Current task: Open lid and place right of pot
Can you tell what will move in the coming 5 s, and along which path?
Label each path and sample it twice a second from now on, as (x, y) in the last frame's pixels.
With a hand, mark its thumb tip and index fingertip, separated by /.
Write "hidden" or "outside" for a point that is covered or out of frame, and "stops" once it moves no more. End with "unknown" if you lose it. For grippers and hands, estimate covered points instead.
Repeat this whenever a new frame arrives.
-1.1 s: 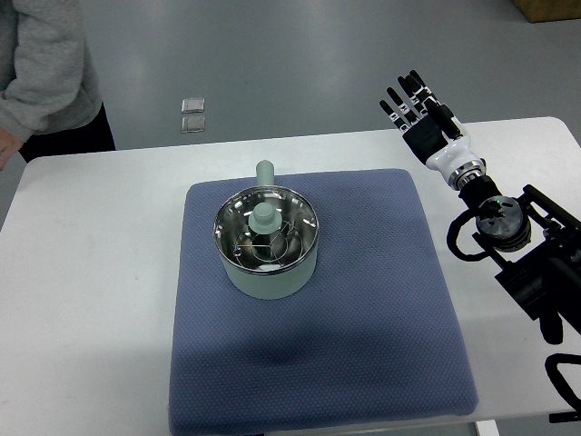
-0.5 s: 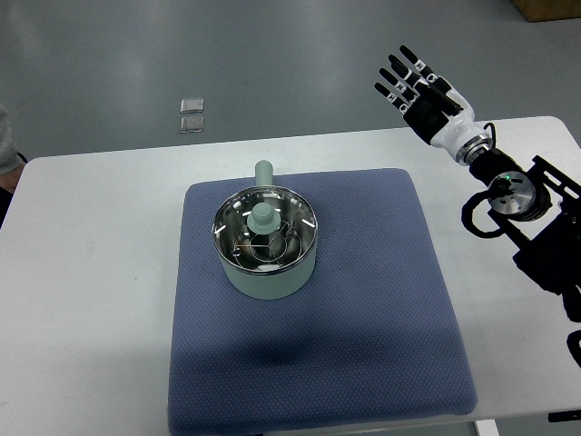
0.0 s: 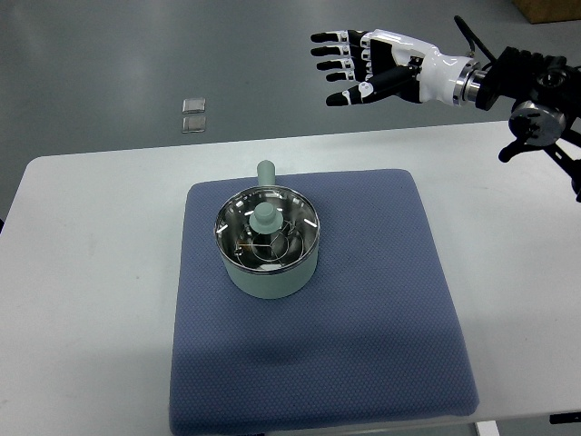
glass lid with green knob: (266, 228) (266, 228) (266, 228) (266, 228) (266, 228) (266, 228) (267, 227) (268, 226) (267, 219) (275, 208) (291, 194)
black and white robot hand: (329, 101)/(313, 38) (304, 144)/(251, 85) (281, 185)/(218, 137) (285, 213)/(226, 176) (285, 227)/(241, 203) (278, 226)/(245, 211) (276, 223)/(247, 212) (276, 219)/(252, 211) (275, 208)/(253, 200) (277, 196)/(256, 189) (294, 182)/(272, 173)

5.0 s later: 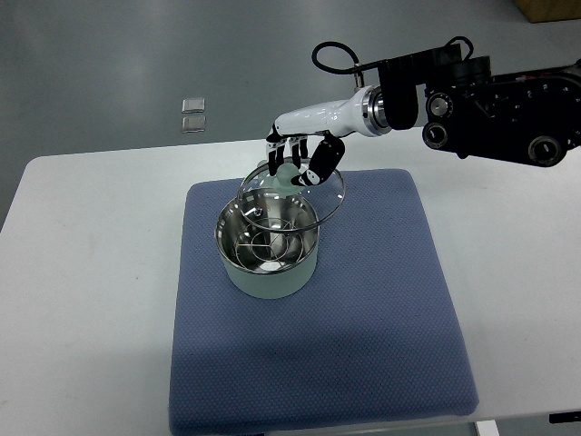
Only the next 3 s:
glass lid with green knob: (291, 194) (342, 185) (400, 203) (387, 223) (379, 235) stops
black and white robot hand: (294, 182)/(272, 173) (345, 171)/(325, 162) (402, 191)/(385, 181) (396, 215)/(366, 182) (383, 176)/(353, 116) (399, 109)/(395, 60) (447, 90)/(429, 59)

